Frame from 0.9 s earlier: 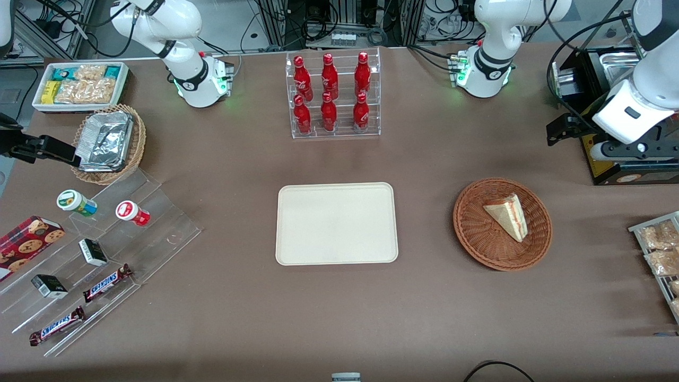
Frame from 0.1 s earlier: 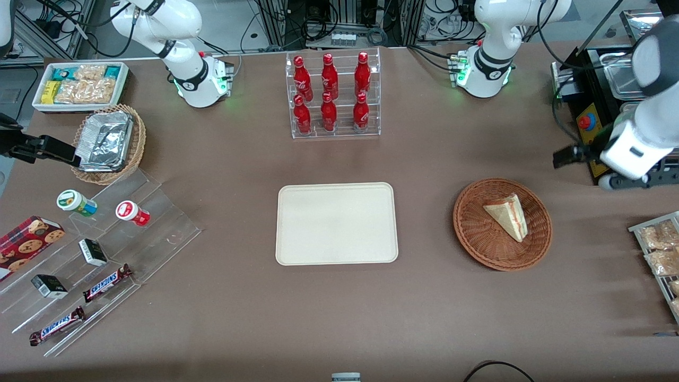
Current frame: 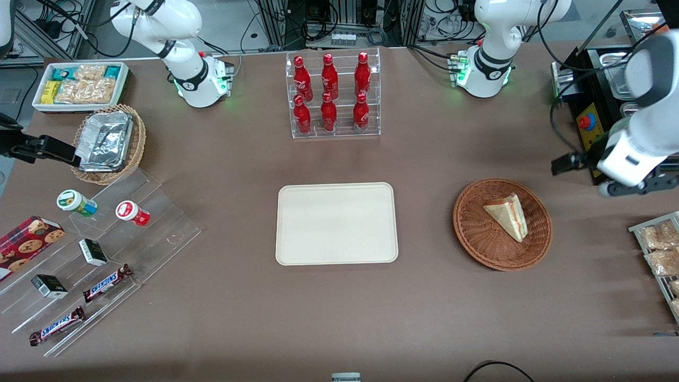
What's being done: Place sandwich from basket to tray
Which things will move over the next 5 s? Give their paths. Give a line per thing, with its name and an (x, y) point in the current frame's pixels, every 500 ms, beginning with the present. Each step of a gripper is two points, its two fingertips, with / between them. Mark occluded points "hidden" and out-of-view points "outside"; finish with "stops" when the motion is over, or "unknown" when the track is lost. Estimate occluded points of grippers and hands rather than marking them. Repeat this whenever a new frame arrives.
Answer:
triangular sandwich: (508, 215) (508, 215) (508, 215) (506, 217) (504, 218) (493, 204) (433, 186) (364, 193) (342, 207) (337, 222) (336, 222)
gripper: (554, 172)/(591, 166) (527, 202)/(551, 186) (510, 212)/(531, 195) (506, 215)/(524, 198) (501, 215)/(510, 207) (490, 197)/(496, 193) (430, 165)/(437, 163) (353, 168)/(360, 168) (338, 201)/(344, 200) (334, 210)/(339, 210) (332, 212)/(342, 211)

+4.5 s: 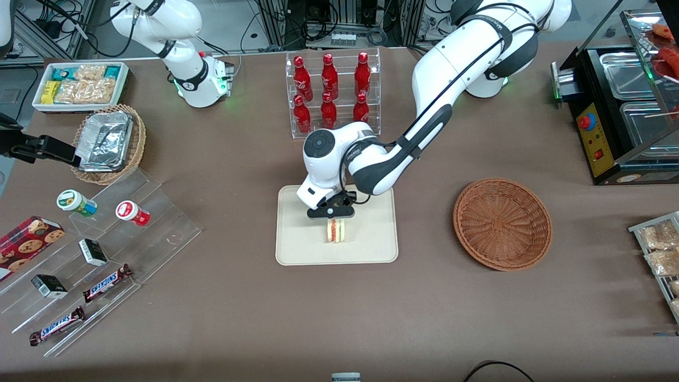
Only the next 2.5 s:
gripper: (334, 211)/(339, 210) (331, 212)/(343, 211) (322, 210)/(351, 206) (351, 186)/(386, 175) (436, 148)/(477, 136) (518, 117)/(566, 111)

